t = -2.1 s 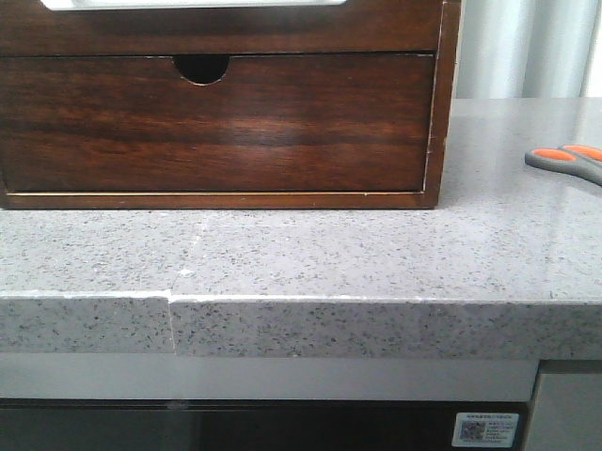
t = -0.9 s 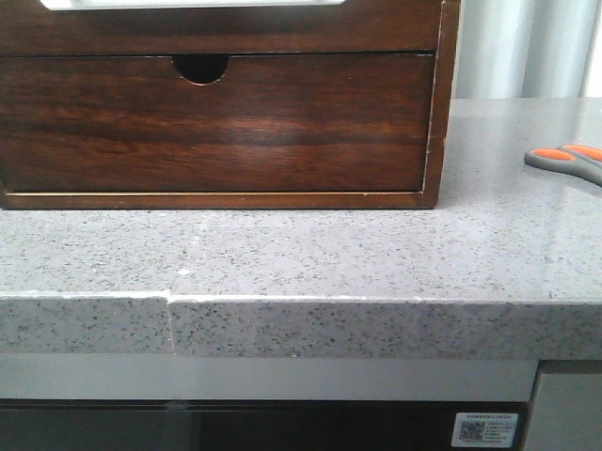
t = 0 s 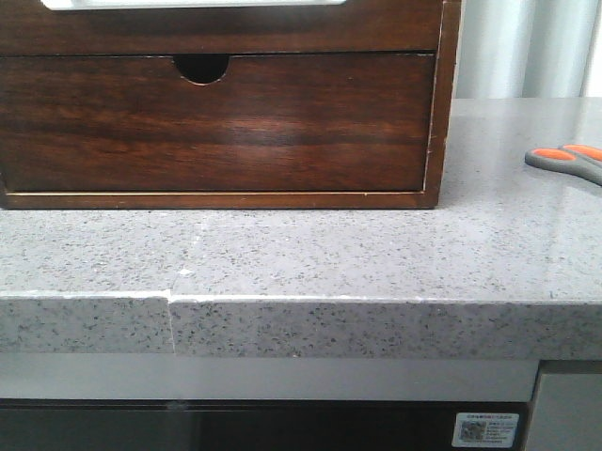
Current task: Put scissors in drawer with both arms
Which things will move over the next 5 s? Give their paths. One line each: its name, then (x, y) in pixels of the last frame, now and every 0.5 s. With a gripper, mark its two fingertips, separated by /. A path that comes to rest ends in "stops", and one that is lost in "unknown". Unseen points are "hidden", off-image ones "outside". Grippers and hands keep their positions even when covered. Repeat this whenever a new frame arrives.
dark wooden drawer with white handle: (218, 26) (218, 26) (218, 26) (218, 26) (218, 26) (218, 26) (218, 26) (218, 26) (218, 26) (222, 27) (230, 31)
left gripper: outside outside outside outside outside (56, 13)/(45, 2) (82, 12)/(70, 1) (123, 9)/(112, 0) (127, 4)/(118, 0) (124, 4)/(115, 0) (100, 5)/(92, 0)

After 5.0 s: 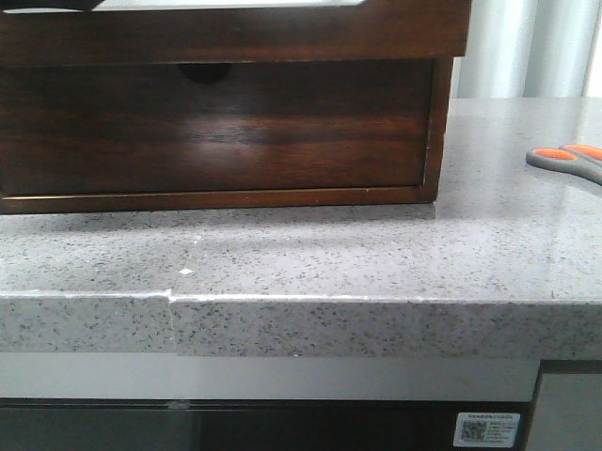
grey and orange scissors: (578, 163) (578, 163) (578, 163) (578, 163) (578, 163) (578, 163) (578, 163) (578, 163) (581, 162) (583, 153) (585, 129)
right gripper: outside outside outside outside outside outside outside outside outside (598, 172)/(600, 156) (600, 148)/(600, 132)

